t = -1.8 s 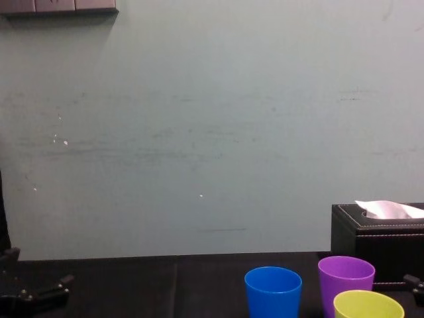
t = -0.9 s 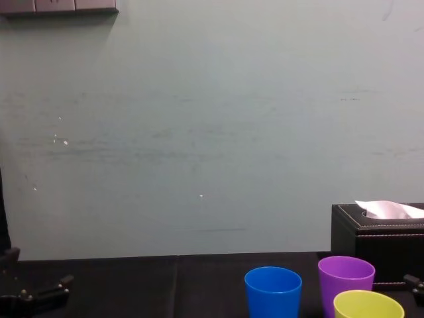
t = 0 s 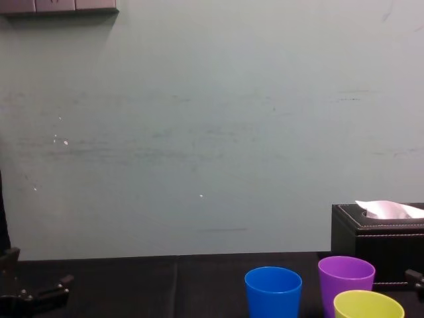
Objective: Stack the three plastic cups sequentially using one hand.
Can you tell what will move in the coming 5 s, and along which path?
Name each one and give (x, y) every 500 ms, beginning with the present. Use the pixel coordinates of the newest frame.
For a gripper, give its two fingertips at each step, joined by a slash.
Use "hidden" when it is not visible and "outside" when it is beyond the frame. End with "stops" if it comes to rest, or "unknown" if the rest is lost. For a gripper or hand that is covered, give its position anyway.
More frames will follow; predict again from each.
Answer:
yellow plastic cup: (365, 317) (365, 317) (365, 317) (365, 317) (365, 317) (365, 317) (365, 317) (365, 317) (363, 317) (351, 288) (316, 234)
right gripper: (409, 276)/(423, 258) outside outside outside outside outside (348, 317)/(394, 317) (339, 317)/(386, 315) (343, 317)/(380, 317) (332, 289)/(365, 275) (297, 229)/(328, 215)

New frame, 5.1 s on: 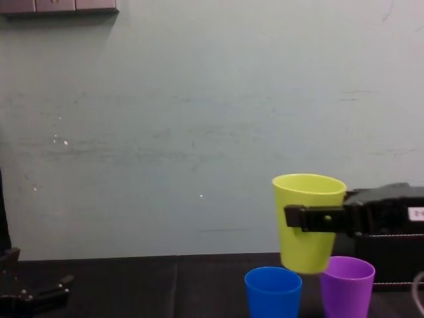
yellow plastic cup: (308, 222) (288, 224) (268, 227) (270, 240) (272, 252) (273, 283) (273, 297) stops
right gripper: (289, 216)/(319, 203) (269, 219)/(299, 206) (249, 222)/(280, 209) (251, 237)/(281, 222) (253, 251)/(283, 236) (251, 255)/(291, 236) (249, 253)/(296, 232) (284, 246)/(331, 227) (328, 270)/(374, 248) (364, 312)/(411, 285) (352, 317)/(401, 299)

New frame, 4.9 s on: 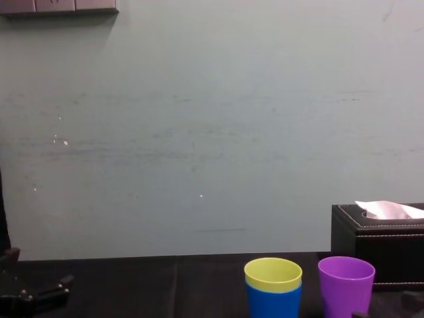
purple plastic cup: (346, 295) (346, 295) (346, 295) (346, 295) (345, 294) (342, 282) (334, 237) (315, 231) (295, 226) (284, 229) (278, 237)
right gripper: (356, 317)/(405, 299) (336, 317)/(385, 297) (322, 305)/(372, 287) (311, 296)/(362, 279) (313, 295)/(358, 280) (314, 282)/(353, 269) (304, 233)/(342, 222) (285, 227)/(323, 217) (265, 221)/(304, 211) (254, 225)/(293, 214) (248, 235)/(288, 223)

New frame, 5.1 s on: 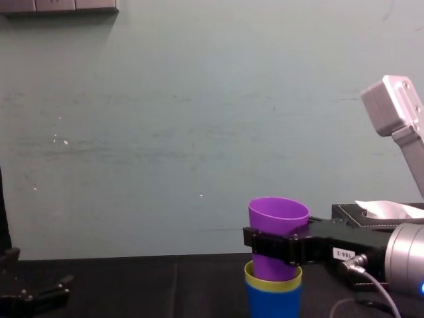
purple plastic cup: (277, 239) (275, 250) (274, 254) (274, 270) (273, 277) (273, 285) (273, 289) stops
right gripper: (247, 237)/(287, 225) (246, 248)/(284, 235) (245, 252)/(284, 238) (243, 252)/(286, 236) (275, 252)/(322, 238) (307, 252)/(358, 240) (326, 262)/(379, 250) (323, 278)/(376, 264) stops

